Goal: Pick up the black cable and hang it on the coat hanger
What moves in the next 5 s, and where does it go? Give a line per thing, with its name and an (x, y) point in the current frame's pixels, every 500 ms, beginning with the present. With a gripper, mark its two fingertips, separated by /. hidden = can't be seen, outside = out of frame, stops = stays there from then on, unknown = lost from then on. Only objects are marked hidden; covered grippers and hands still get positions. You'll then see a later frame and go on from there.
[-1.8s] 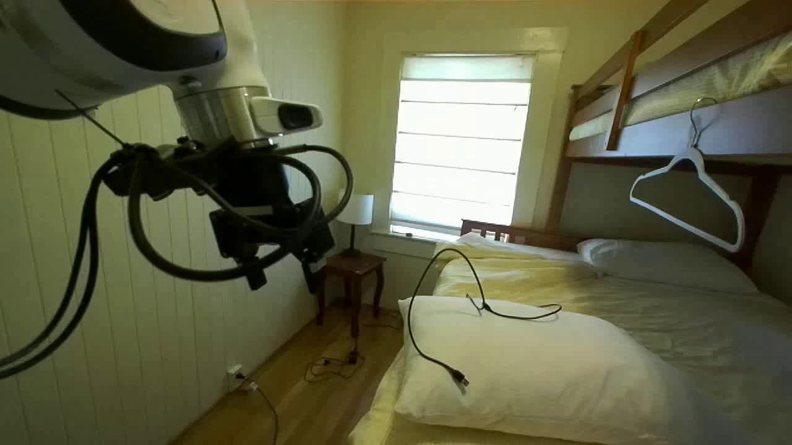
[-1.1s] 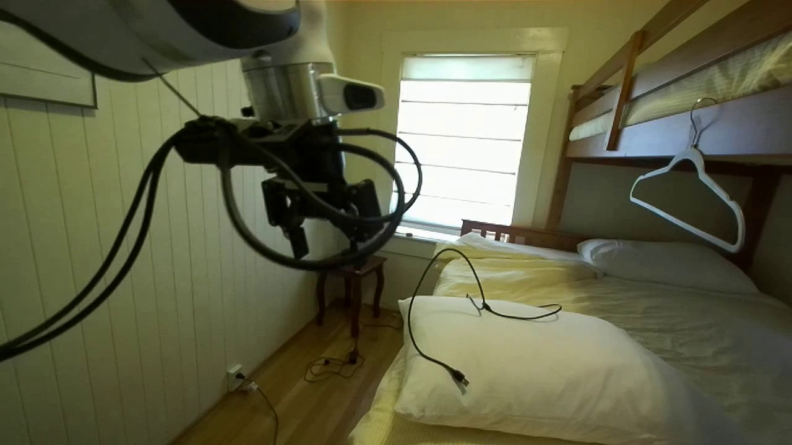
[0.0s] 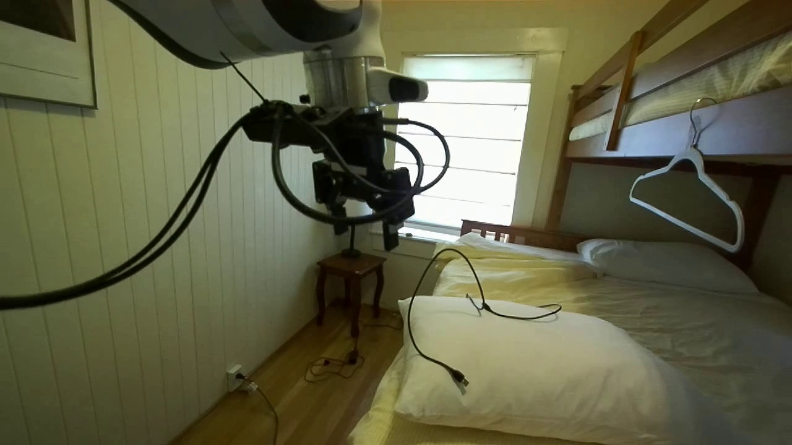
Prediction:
gripper: (394, 246)/(348, 232) (424, 183)/(389, 176) (486, 197)/(450, 191) (479, 213)/(443, 208) (480, 259)/(439, 263) (495, 261)/(451, 269) (502, 281)/(456, 290) (487, 287)/(442, 299) (478, 303)/(434, 312) (444, 288)/(408, 300) (427, 284)/(391, 295)

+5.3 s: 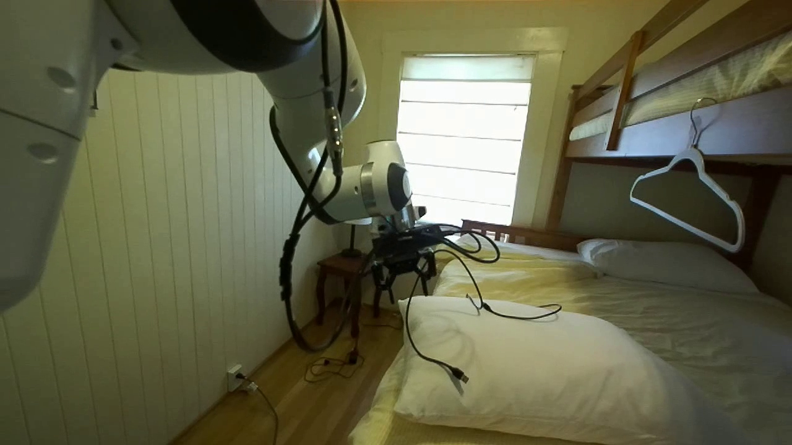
black cable: (468, 308) (471, 311) (485, 300) (499, 288) (506, 275) (511, 260) (517, 252) (528, 252) (541, 241) (534, 241) (545, 236)
gripper: (426, 293)/(394, 302) (430, 304)/(417, 307) (429, 299)/(427, 300) (463, 259)/(461, 261) (479, 233)/(477, 235) (509, 189)/(507, 190) (535, 164)/(533, 166) (565, 158)/(562, 160) (586, 128)/(584, 130) (569, 132)/(567, 133) (576, 122)/(573, 123)

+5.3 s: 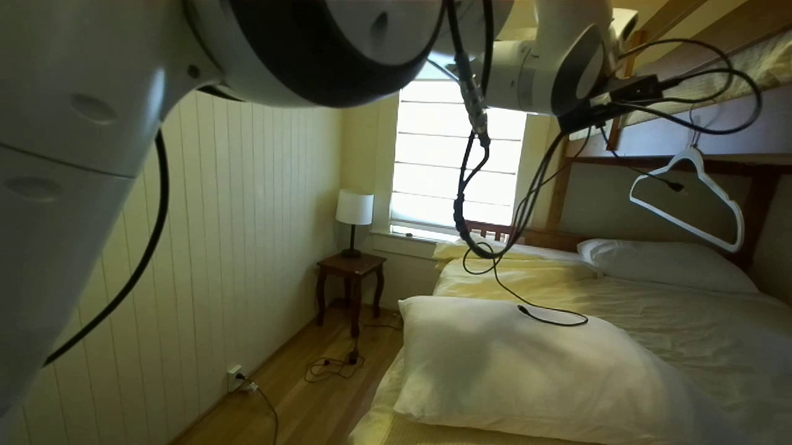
black cable: (551, 234) (567, 239) (583, 246) (596, 255) (604, 258) (601, 257) (598, 256) (596, 277) (604, 289) (593, 286) (592, 287)
white coat hanger: (689, 189) (689, 189) (689, 189) (689, 189) (690, 188) (690, 189) (689, 189) (699, 186) (705, 177) (691, 186) (688, 188)
gripper: (601, 123)/(599, 124) (637, 141)/(634, 142) (640, 153)/(637, 154) (686, 189)/(683, 191) (714, 189)/(711, 191) (670, 189)/(667, 191) (668, 185)/(665, 187) (703, 180)/(683, 193) (706, 169)/(660, 197) (668, 171)/(626, 202) (625, 194)/(588, 221)

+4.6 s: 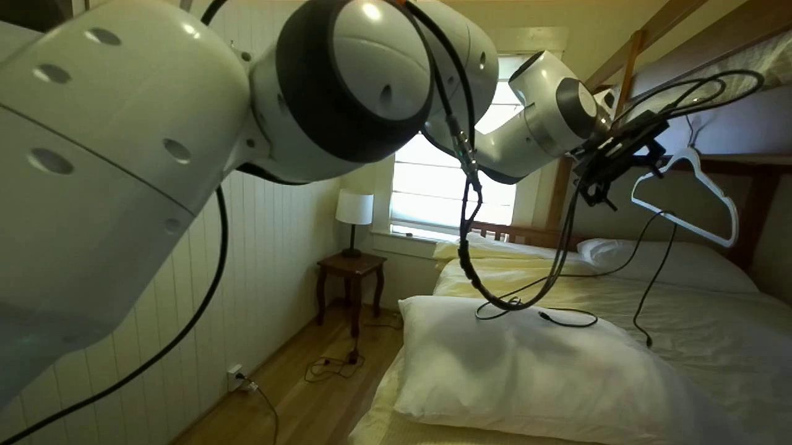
gripper: (656, 177)/(615, 207) (626, 193)/(588, 220) (584, 205)/(551, 227) (573, 229)/(540, 246) (586, 243)/(551, 256) (598, 269)/(560, 276) (577, 279)/(542, 276) (578, 299)/(549, 290) (563, 301)/(544, 287) (557, 288)/(545, 270) (556, 301)/(545, 281)

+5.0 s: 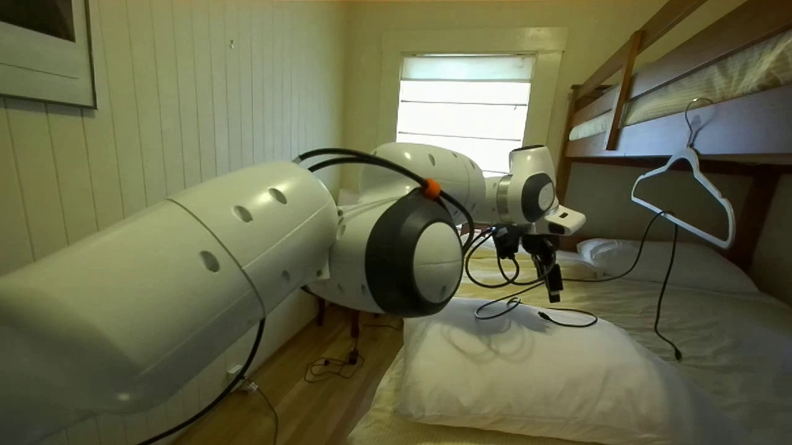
black cable: (596, 289) (596, 289) (599, 292) (602, 294) (605, 293) (607, 272) (640, 259) (658, 265) (659, 277) (656, 283) (656, 283)
gripper: (556, 301)/(545, 281) (564, 297)/(556, 278) (567, 305)/(560, 287) (584, 302)/(581, 293) (586, 294)/(586, 293) (592, 252)/(592, 251) (622, 193)/(622, 192) (669, 196)/(669, 195) (671, 209)/(670, 202) (643, 207)/(637, 186) (580, 242)/(567, 224)

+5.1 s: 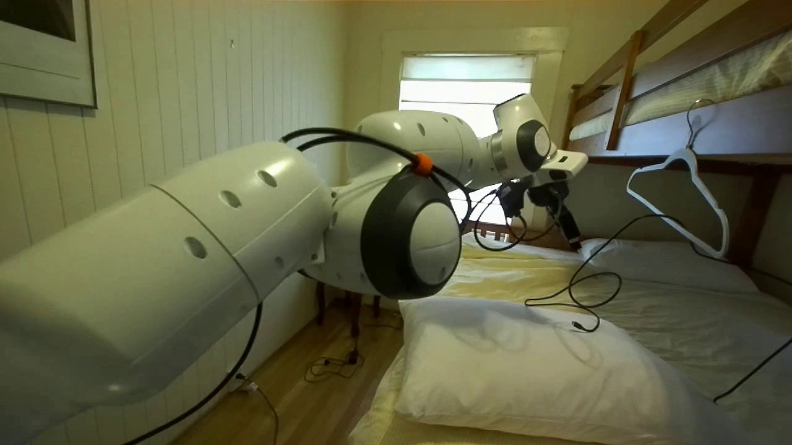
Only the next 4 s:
black cable: (656, 283) (656, 283) (658, 283) (657, 282) (663, 277) (673, 269) (676, 279) stops
gripper: (577, 247)/(565, 230) (580, 272)/(565, 256) (590, 279)/(580, 268) (587, 270)/(585, 268) (598, 253)/(597, 252) (627, 217)/(626, 215) (639, 223)/(634, 214) (597, 250)/(581, 235) (543, 284)/(522, 274)

